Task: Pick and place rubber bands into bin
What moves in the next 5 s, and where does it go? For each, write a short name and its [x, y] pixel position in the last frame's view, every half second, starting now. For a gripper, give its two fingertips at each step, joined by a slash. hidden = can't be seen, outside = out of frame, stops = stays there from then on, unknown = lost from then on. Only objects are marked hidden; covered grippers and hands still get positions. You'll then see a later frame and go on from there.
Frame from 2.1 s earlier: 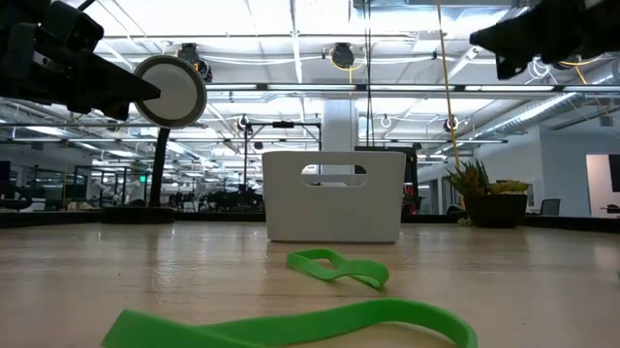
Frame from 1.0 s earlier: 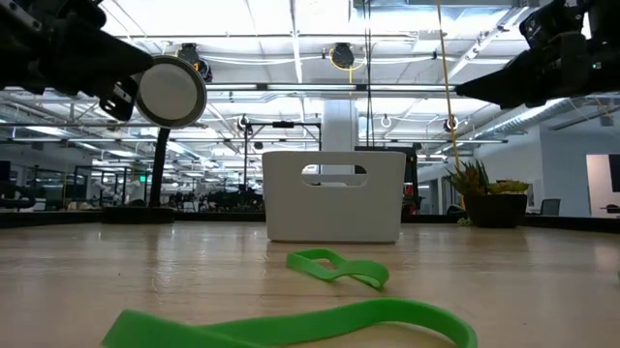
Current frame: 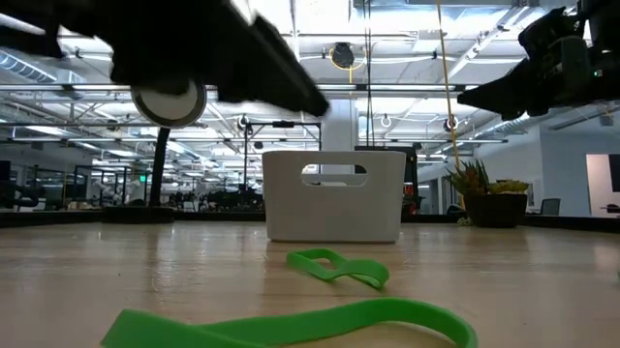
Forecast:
green rubber band: [337, 268] [342, 267] [347, 267] [327, 268] [292, 269] [285, 270] [283, 272] [288, 273] [280, 273] stops
robot's left gripper: [324, 110]/[301, 109] [333, 221]/[300, 243] [329, 267]/[310, 284] [322, 225]/[321, 225] [314, 86]/[312, 84] [320, 202]/[301, 211] [319, 246]/[297, 268] [303, 260]/[302, 261] [338, 153]/[337, 153] [330, 180]/[319, 184] [331, 244]/[314, 262]
robot's right gripper: [460, 96]/[460, 96] [461, 77]/[461, 77] [461, 71]/[461, 71] stops

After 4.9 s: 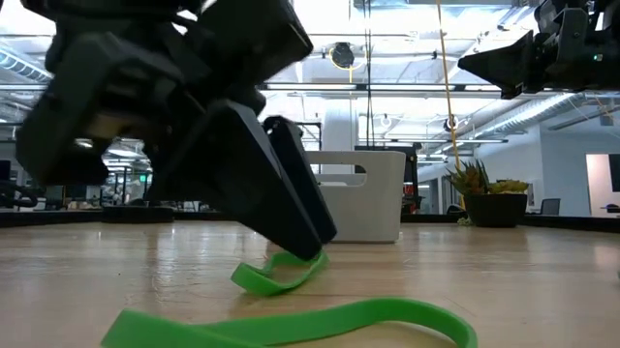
green rubber band: [280, 273] [294, 273] [282, 182] [263, 67] [180, 101] [184, 107] [270, 97] hidden hidden hidden hidden
robot's left gripper: [332, 232]/[314, 248] [328, 276]/[312, 297] [320, 281]/[320, 282] [292, 47]/[292, 47] [186, 84]/[186, 84] [193, 101]/[193, 101] [278, 55]/[278, 55] [331, 129]/[331, 129] [324, 133]/[331, 135] [248, 60]/[248, 60] [188, 93]/[188, 93]

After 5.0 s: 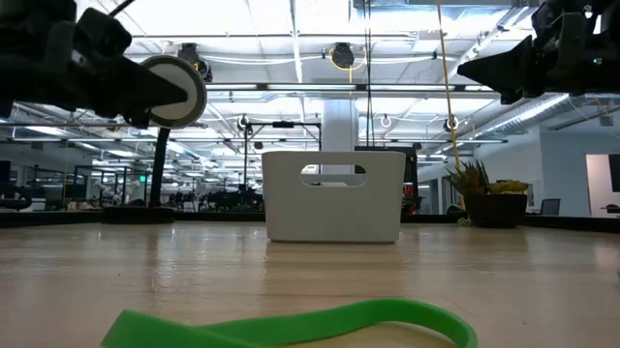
green rubber band: hidden hidden hidden hidden hidden hidden hidden hidden hidden [584, 189] [519, 93]
robot's left gripper: [188, 93]/[188, 93] [172, 52]/[172, 52] [150, 60]/[150, 60] [153, 85]/[150, 85] [161, 75]/[160, 75] [162, 86]/[161, 86] [162, 93]/[161, 93] stops
robot's right gripper: [461, 76]/[461, 76] [460, 88]/[460, 88] [460, 73]/[460, 74] [461, 81]/[461, 81] [452, 74]/[452, 75] [427, 5]/[416, 15] outside/[467, 34] outside/[551, 263] outside outside [477, 45]/[477, 45]

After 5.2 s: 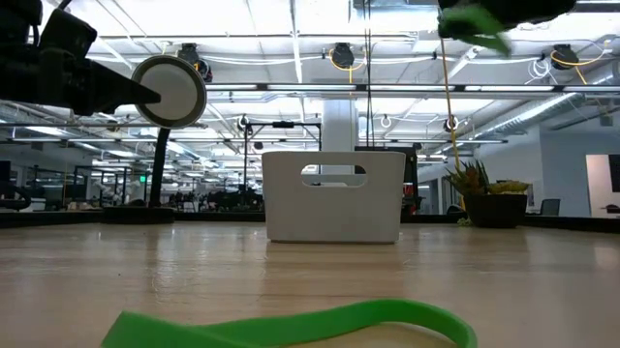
green rubber band: [476, 29] [478, 48] [463, 106] [424, 58] hidden hidden hidden hidden hidden hidden hidden
robot's left gripper: [161, 98]/[160, 98] [161, 98]/[160, 98] [161, 98]/[160, 98] [162, 91]/[161, 91] [162, 93]/[161, 93] [162, 93]/[161, 93] [162, 96]/[161, 96] [162, 96]/[161, 96] [162, 102]/[161, 102] [162, 113]/[162, 112] [148, 125]/[148, 125]
robot's right gripper: [446, 28]/[446, 28] [450, 43]/[450, 43] [454, 92]/[454, 92] [387, 63]/[387, 63] [337, 130]/[337, 131] [336, 115]/[336, 123] [400, 59]/[400, 59] [439, 74]/[439, 74] [457, 56]/[457, 56] [462, 55]/[462, 55] [463, 47]/[463, 47]

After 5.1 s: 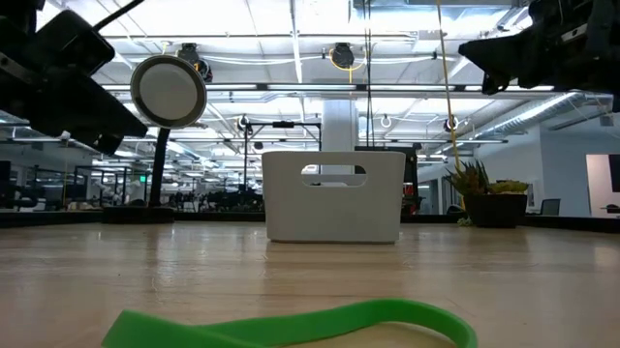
green rubber band: [289, 327] [289, 327] [289, 327] [291, 327] [360, 320] [388, 213] [232, 60] [164, 74] [214, 110] [305, 139] [329, 170]
robot's left gripper: [146, 130]/[146, 129] [189, 115]/[187, 114] [149, 203]/[47, 220] [219, 237]/outside outside outside outside [147, 56]/[147, 56] [205, 109]/[205, 109] [300, 116]/[300, 116] [319, 157]/[319, 158]
robot's right gripper: [463, 45]/[463, 45] [465, 48]/[464, 48] [465, 46]/[465, 46] [467, 37]/[466, 37] [465, 44]/[465, 44] [465, 44]/[465, 44] [465, 45]/[465, 45] [465, 45]/[465, 46] [461, 58]/[461, 58] [454, 50]/[454, 50] [457, 40]/[456, 40]

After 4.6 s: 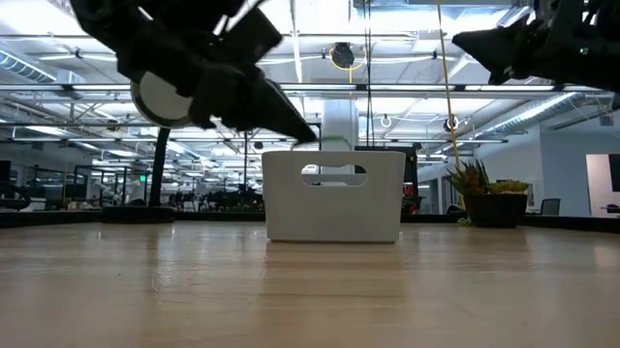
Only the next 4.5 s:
green rubber band: [322, 147] [331, 176] hidden hidden hidden hidden hidden hidden hidden hidden
robot's left gripper: [313, 133]/[313, 133] [319, 154]/[317, 156] [319, 138]/[316, 147] [263, 28]/[262, 28] [188, 23]/[188, 23] [144, 38]/[144, 38] [139, 49]/[139, 49] [143, 82]/[143, 82] [145, 80]/[145, 80] [146, 89]/[146, 89]
robot's right gripper: [456, 42]/[456, 42] [457, 40]/[456, 40] [456, 41]/[456, 41] [456, 43]/[456, 43] [458, 48]/[458, 48] [459, 64]/[459, 64] [461, 76]/[461, 76] [458, 92]/[458, 92] [458, 109]/[458, 109] [455, 108]/[455, 108]

